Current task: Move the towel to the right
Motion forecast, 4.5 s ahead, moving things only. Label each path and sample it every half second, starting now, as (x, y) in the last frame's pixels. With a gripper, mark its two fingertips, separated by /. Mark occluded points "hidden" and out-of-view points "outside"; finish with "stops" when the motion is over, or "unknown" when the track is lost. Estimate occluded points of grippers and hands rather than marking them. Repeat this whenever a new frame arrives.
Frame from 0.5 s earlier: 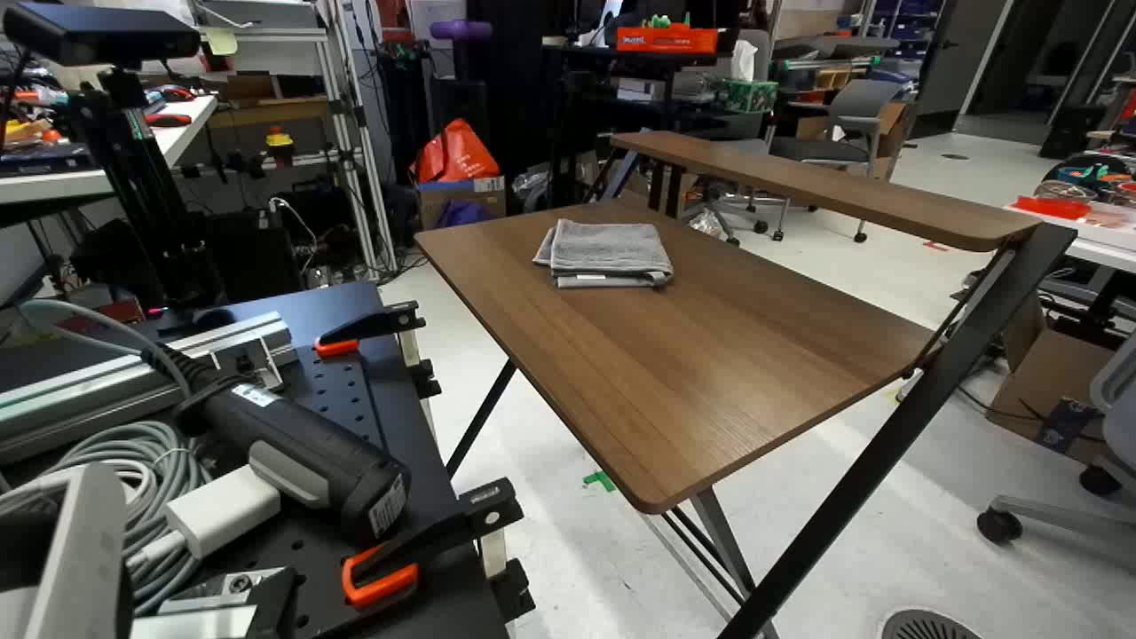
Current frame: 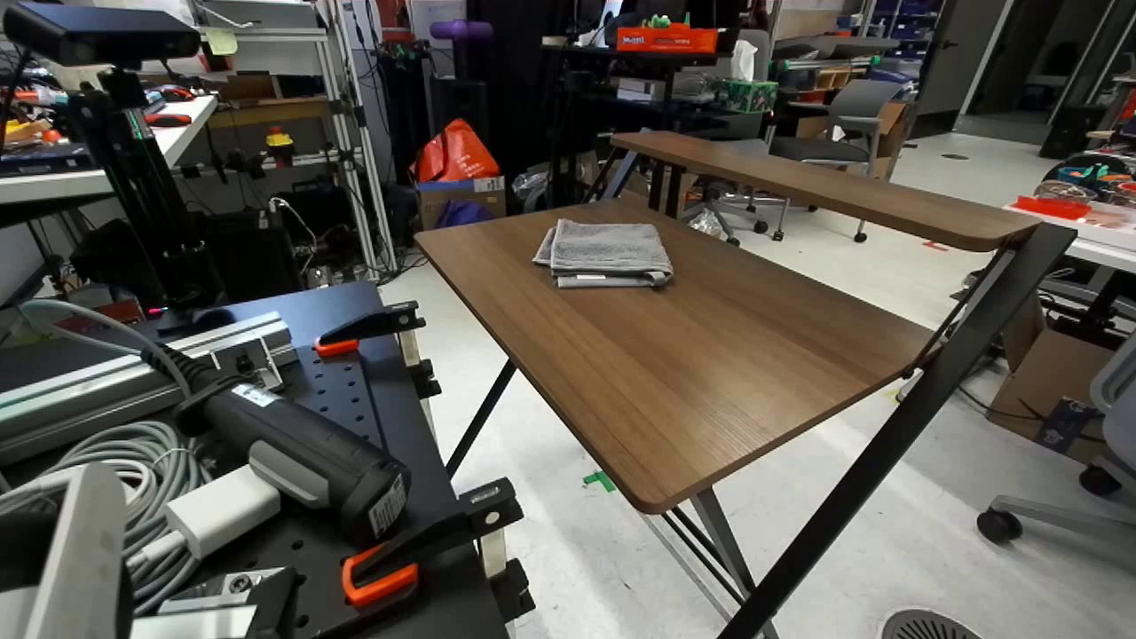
folded gray towel: (603, 252) (603, 252) (603, 252) (603, 252) (603, 252) (603, 252) (603, 252) (608, 255) (642, 273) (673, 291)
gripper: outside outside outside (516, 78)/(500, 71) (546, 153)/(534, 143) (574, 201)/(566, 188) (589, 241)/(582, 226) (601, 264)/(595, 248) (623, 283)/(620, 265) (673, 322)/(680, 299)

